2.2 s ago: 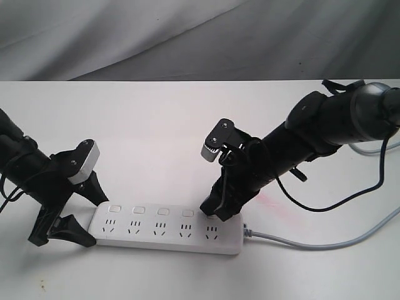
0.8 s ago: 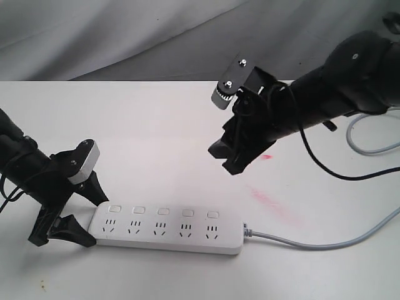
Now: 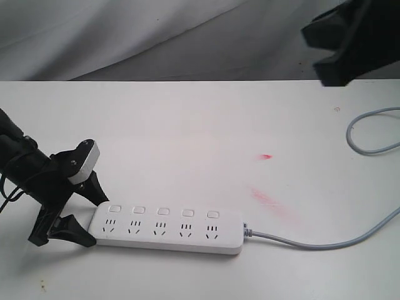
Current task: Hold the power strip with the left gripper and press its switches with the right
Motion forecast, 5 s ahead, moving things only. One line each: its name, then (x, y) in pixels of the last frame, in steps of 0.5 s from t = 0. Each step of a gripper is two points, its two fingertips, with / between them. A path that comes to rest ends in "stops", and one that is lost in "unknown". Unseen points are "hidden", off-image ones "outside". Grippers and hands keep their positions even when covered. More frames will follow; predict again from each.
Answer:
robot's right gripper: (315, 32)/(323, 26) outside outside outside outside outside outside outside outside stops

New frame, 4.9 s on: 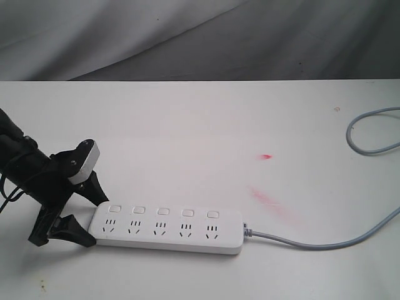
robot's left gripper: (100, 205)/(90, 237) (101, 204)/(90, 237) (98, 205)/(84, 243) (74, 148)/(65, 184) (26, 63)/(27, 64) outside outside outside outside outside outside

